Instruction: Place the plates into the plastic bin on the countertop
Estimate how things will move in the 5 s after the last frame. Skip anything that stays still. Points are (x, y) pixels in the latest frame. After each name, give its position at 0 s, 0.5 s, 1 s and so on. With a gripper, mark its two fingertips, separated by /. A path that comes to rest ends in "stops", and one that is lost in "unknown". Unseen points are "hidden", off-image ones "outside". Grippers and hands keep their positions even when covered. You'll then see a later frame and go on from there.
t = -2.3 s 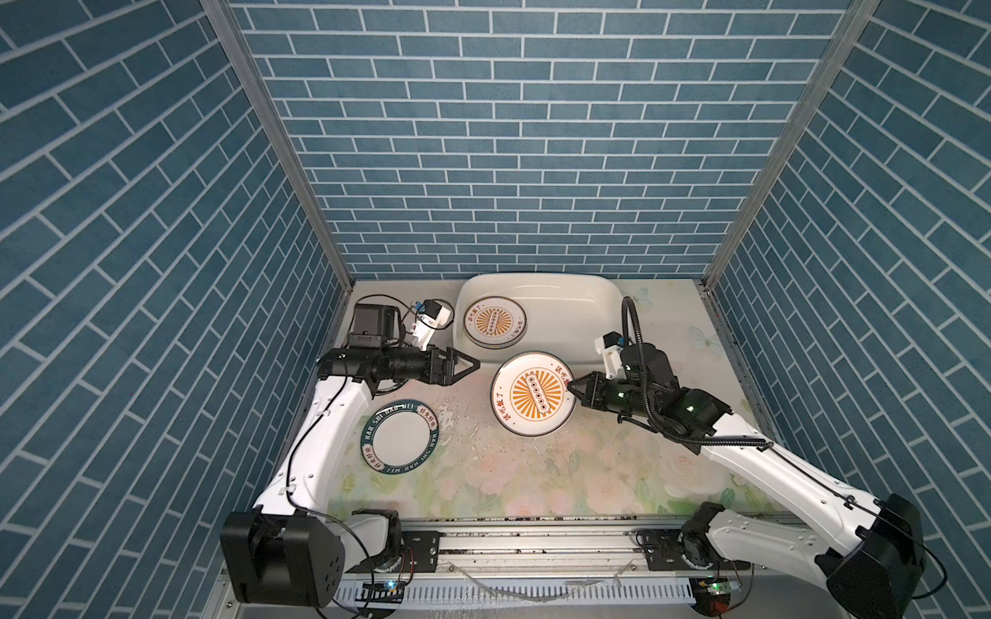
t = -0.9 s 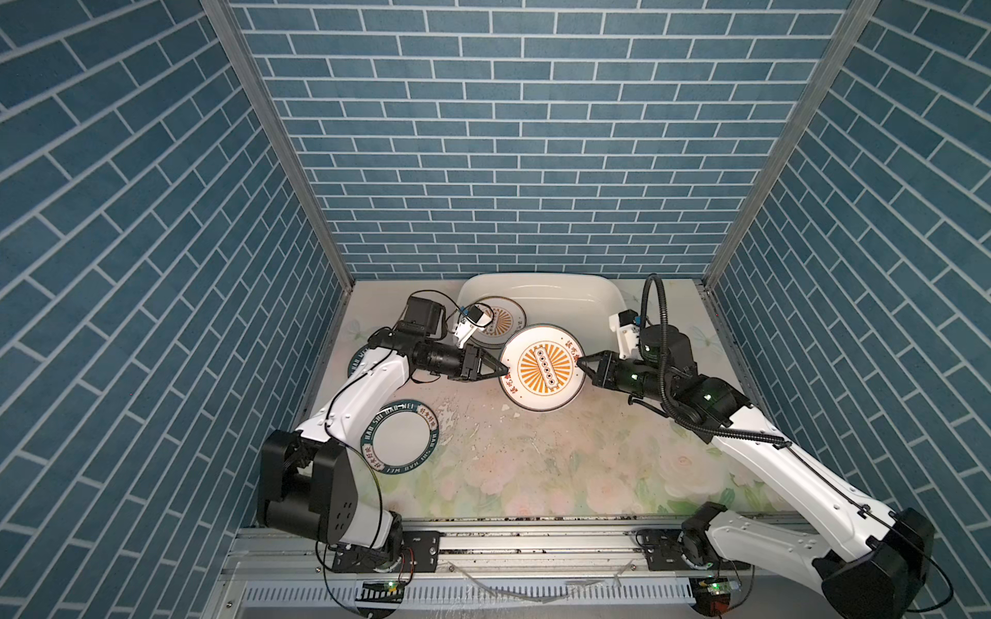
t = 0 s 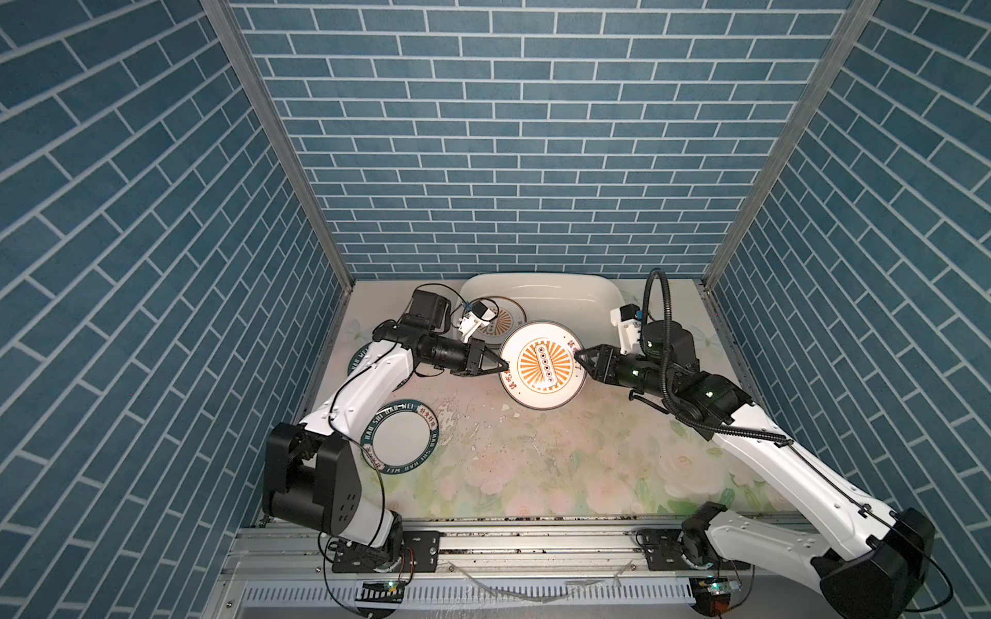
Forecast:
orange sunburst plate: (542, 365) (544, 327) (557, 308) (574, 318) (581, 327) (583, 329) (584, 332) stops
robot's left gripper: (506, 367)/(507, 367) (505, 337)/(506, 337) (525, 308)/(527, 307) (546, 324)/(548, 323) (555, 332)/(557, 331) (557, 332)/(559, 331) (559, 336)/(561, 335) (561, 335)/(565, 333) (560, 337)/(567, 333) (558, 342)/(569, 335) (553, 346)/(569, 335)
robot's right gripper: (576, 354)/(585, 356) (615, 350)/(627, 353) (643, 366)/(656, 372) (649, 376)/(663, 382) (647, 383)/(661, 389) (645, 383)/(659, 389) (642, 382)/(655, 388) stops

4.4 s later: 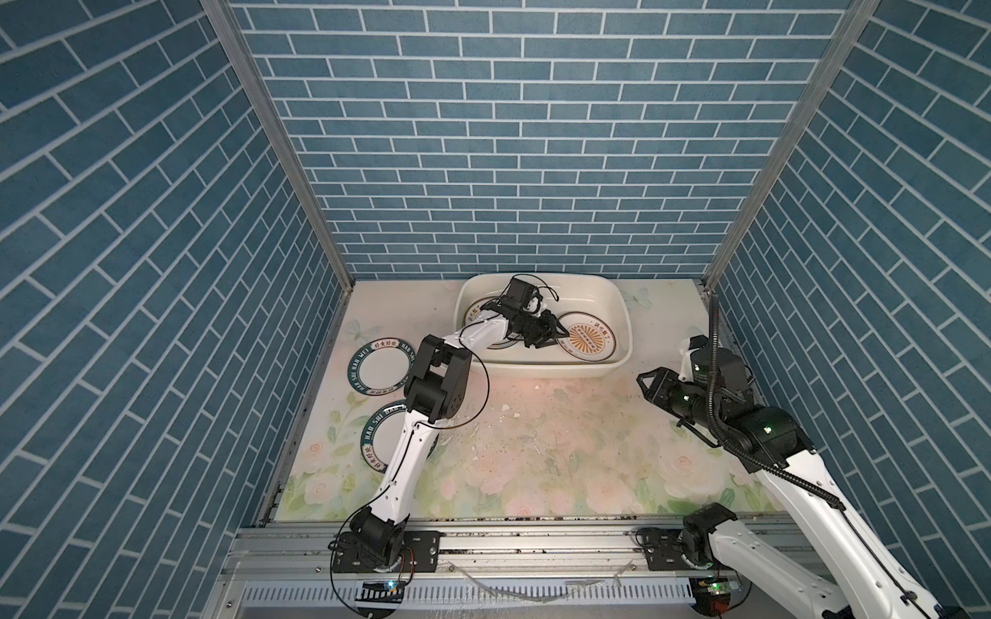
robot's left gripper: (559, 340)/(569, 334) (554, 346)/(569, 336) (550, 345)/(566, 333) (550, 325)/(567, 314) (477, 262)/(503, 262) (419, 341)/(452, 355) (413, 349)/(448, 360) (420, 352)/(453, 364) (424, 351)/(457, 363) stops
robot's right gripper: (639, 377)/(652, 384) (638, 376)/(651, 384) (634, 374)/(646, 382) (637, 363)/(650, 370) (609, 358)/(620, 364) (537, 396)/(549, 397) (482, 430)/(495, 429) (442, 431)/(455, 431) (428, 431)/(440, 431) stops

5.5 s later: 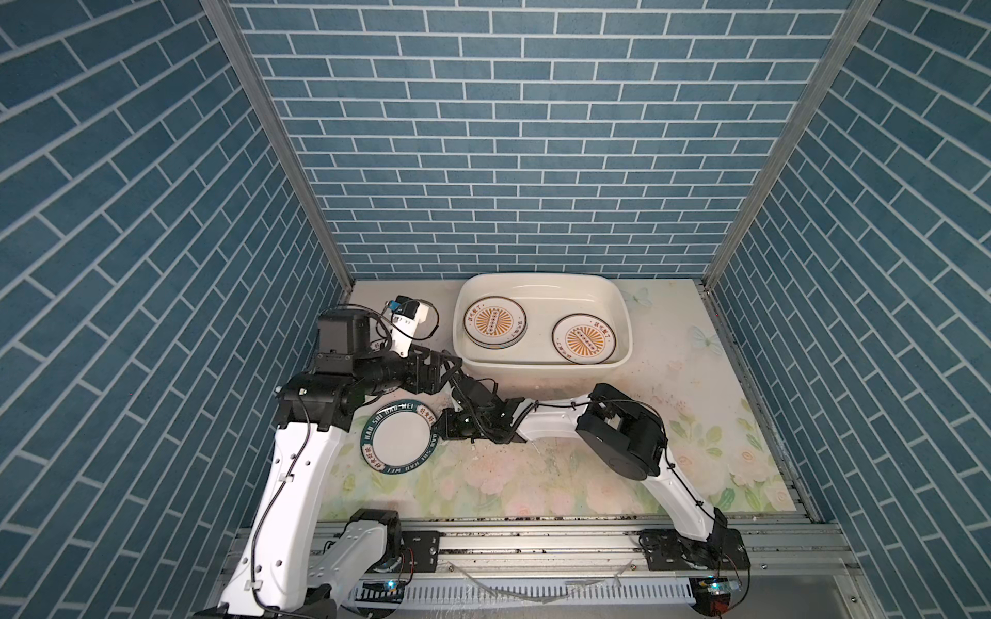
green-rimmed white plate: (399, 436) (403, 439) (409, 437) (424, 421) (441, 403) (481, 378) (538, 354) (563, 348) (569, 347) (573, 344) (577, 344)
robot's left gripper: (430, 351)/(461, 361) (428, 349)/(459, 358) (423, 344)/(455, 355) (417, 332)/(451, 345) (410, 314)/(447, 329) (410, 310)/(448, 324) (461, 316)/(488, 324) (501, 335)/(519, 334) (519, 345)/(532, 344) (538, 355)/(542, 354) (541, 351)/(543, 350)
robot's right gripper: (431, 431)/(435, 431) (435, 428)/(436, 428) (441, 425)/(442, 425) (440, 412)/(441, 412) (455, 399)/(456, 399) (519, 370)/(520, 370) (580, 357)/(581, 358) (599, 346)/(600, 346) (606, 348)/(607, 348) stops

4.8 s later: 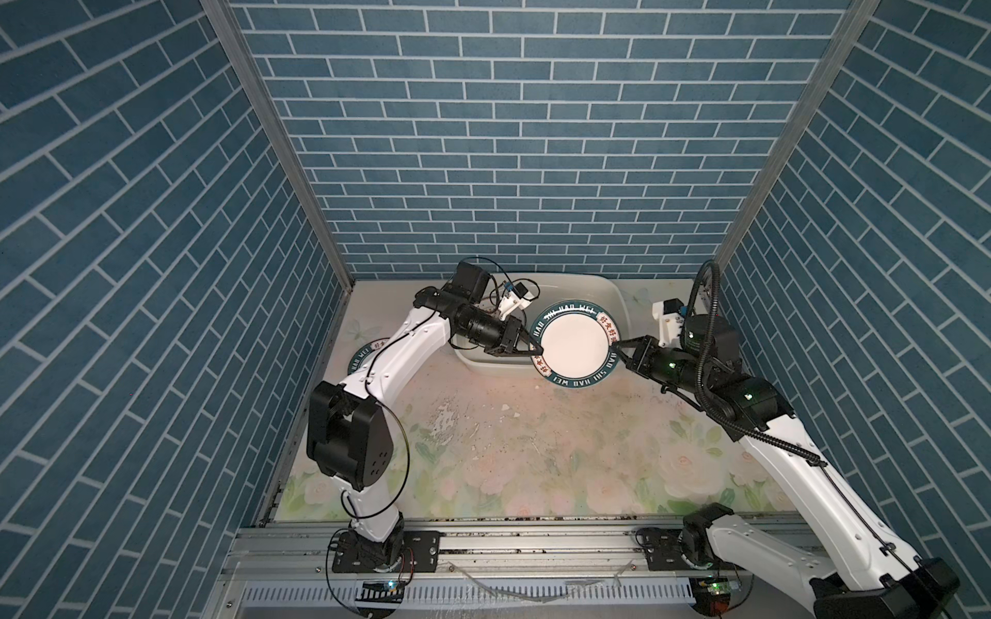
green-rimmed white plate: (574, 344) (579, 345) (576, 323) (575, 306) (575, 316) (578, 322) (579, 327) stops
robot's left gripper: (540, 352)/(542, 352) (544, 351)/(545, 351) (539, 329)/(541, 329) (544, 309)/(546, 309) (547, 321)/(549, 321) (552, 325)/(553, 325) (553, 327)/(555, 327) stops
robot's right gripper: (613, 346)/(613, 346) (611, 344)/(618, 348) (640, 339)/(653, 347) (656, 365)/(668, 374) (651, 372)/(664, 382) (648, 364)/(662, 373) stops

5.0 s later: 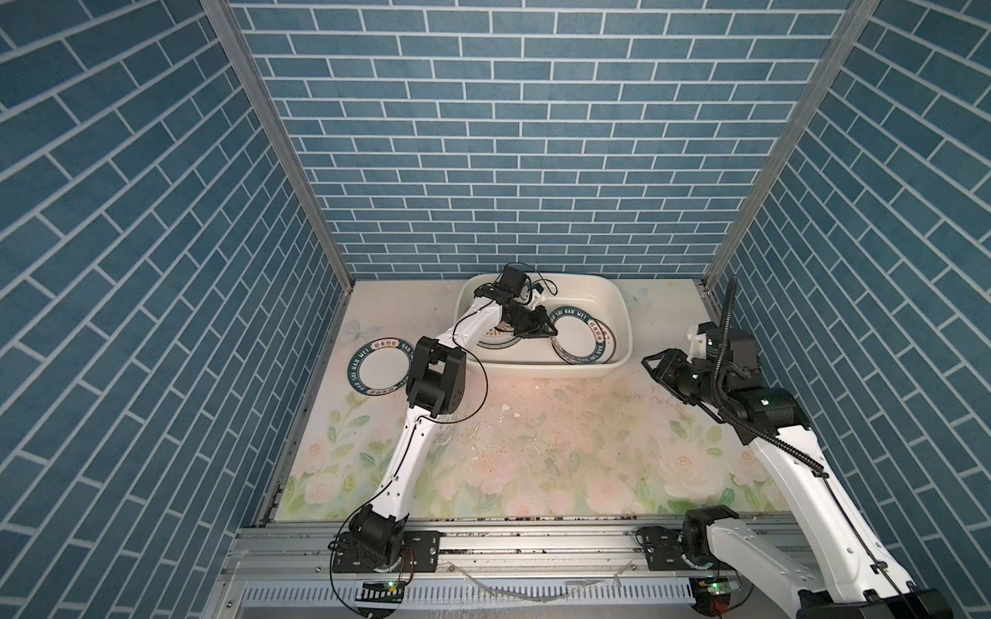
robot's left gripper: (552, 333)/(556, 332) (551, 334)/(559, 331) (549, 334)/(560, 330) (549, 335)/(563, 330) (550, 336)/(566, 332) (544, 339)/(563, 336) (543, 335)/(563, 333) (471, 260)/(501, 269) (375, 318)/(412, 327) (351, 338)/(388, 340) (340, 350)/(377, 343)
robot's right gripper: (644, 360)/(656, 370) (643, 360)/(654, 370) (642, 362)/(652, 371) (642, 362)/(652, 372) (642, 364)/(653, 373) (642, 364)/(652, 373) (643, 363)/(653, 373) (638, 356)/(647, 365) (628, 355)/(637, 364) (618, 360)/(627, 368) (610, 361)/(620, 369)

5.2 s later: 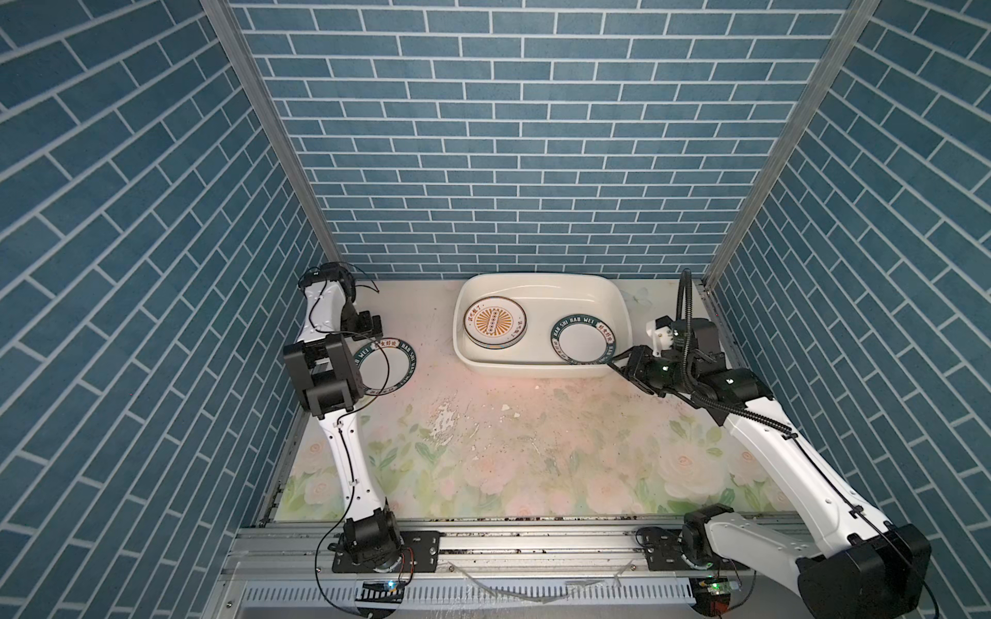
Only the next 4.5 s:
green-rimmed white plate: (382, 365) (382, 365) (382, 365) (383, 365) (391, 367) (406, 371) (418, 373) stops
robot's left gripper: (341, 351)/(378, 342) (343, 357)/(379, 346) (340, 362)/(377, 350) (346, 367)/(381, 356) (352, 370)/(387, 359) (373, 373)/(407, 368) (390, 370)/(422, 369) (392, 344)/(423, 347) (402, 350)/(430, 353) (402, 347)/(429, 353)

